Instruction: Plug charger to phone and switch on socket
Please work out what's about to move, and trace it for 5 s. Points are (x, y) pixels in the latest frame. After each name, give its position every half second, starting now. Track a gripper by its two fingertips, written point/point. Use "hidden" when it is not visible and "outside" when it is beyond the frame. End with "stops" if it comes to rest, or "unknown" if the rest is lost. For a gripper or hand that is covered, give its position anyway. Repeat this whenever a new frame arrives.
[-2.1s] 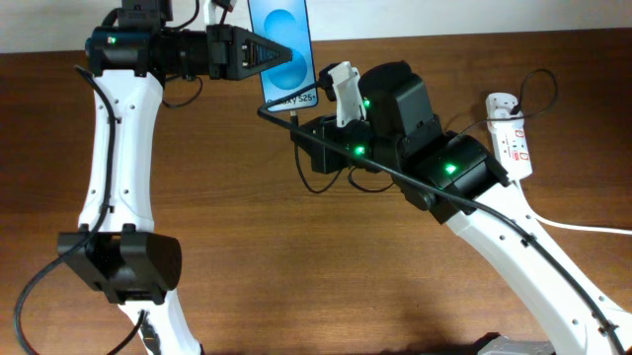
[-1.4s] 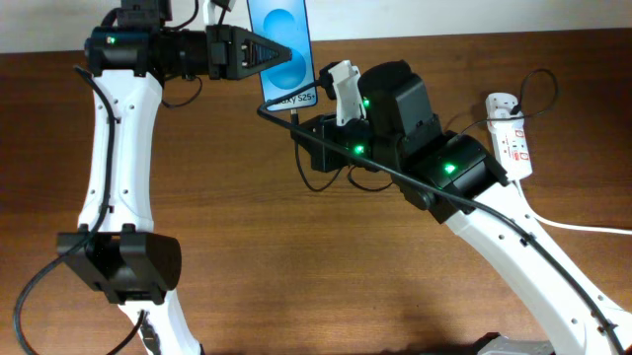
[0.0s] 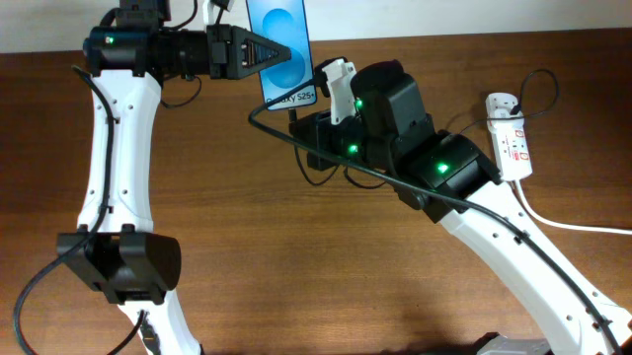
blue-screen Galaxy phone: (281, 46) (279, 50) (297, 88) (314, 128) (312, 147) (308, 160) (320, 174) (316, 172) stops
black charger cable: (424, 143) (423, 144) (428, 163) (435, 184) (435, 192) stops
robot's left gripper: (288, 53)/(288, 53) (288, 56)/(288, 56) (292, 70)/(292, 70) (344, 156)/(344, 156) (321, 142)/(321, 142) (326, 172)/(326, 172) (323, 177)/(324, 176) (311, 175)/(325, 172) (262, 165)/(293, 161) (216, 106)/(263, 104) (216, 106)/(263, 104)
robot's right gripper: (295, 126)/(295, 125) (293, 126)/(295, 126) (303, 108)/(350, 105) (424, 123)/(471, 146) (427, 127)/(473, 149) (427, 128)/(473, 150) (426, 129)/(472, 151) (426, 132)/(472, 153) (443, 131)/(491, 150) (539, 123)/(575, 155) (534, 132)/(566, 162)

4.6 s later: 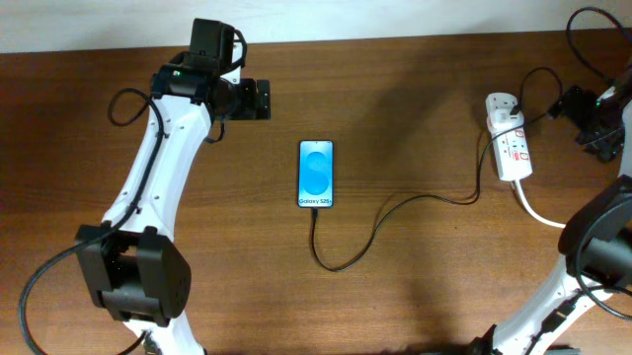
robot's right gripper: (550, 116)/(585, 149) (529, 130)/(560, 160) (521, 130)/(550, 161) (518, 130)/(547, 160) (518, 130)/(547, 160) (516, 131)/(546, 160) (519, 128)/(547, 158) (517, 129)/(548, 157) (496, 140)/(527, 167) (520, 173)/(570, 205) (470, 282)/(528, 294)

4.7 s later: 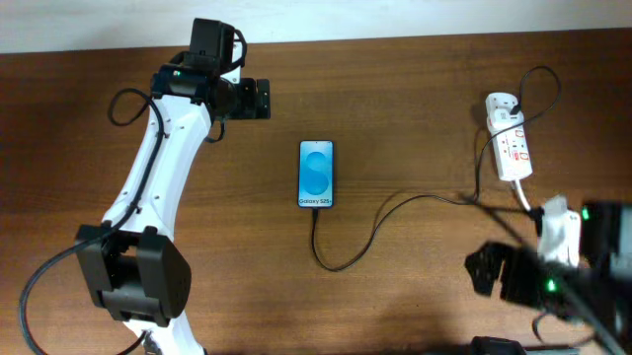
robot's left gripper: (215, 106)/(263, 104) (215, 106)/(263, 104) (215, 106)/(263, 104) (215, 106)/(263, 104) (215, 106)/(263, 104) (215, 106)/(263, 104) (215, 106)/(263, 104) (210, 108)/(259, 106) (154, 209)/(211, 202) (153, 240)/(205, 229) (149, 228)/(202, 219)
robot's right gripper: (469, 256)/(524, 274) (470, 282)/(528, 294) (479, 289)/(543, 280) (437, 222)/(492, 205) (437, 215)/(489, 207) stops

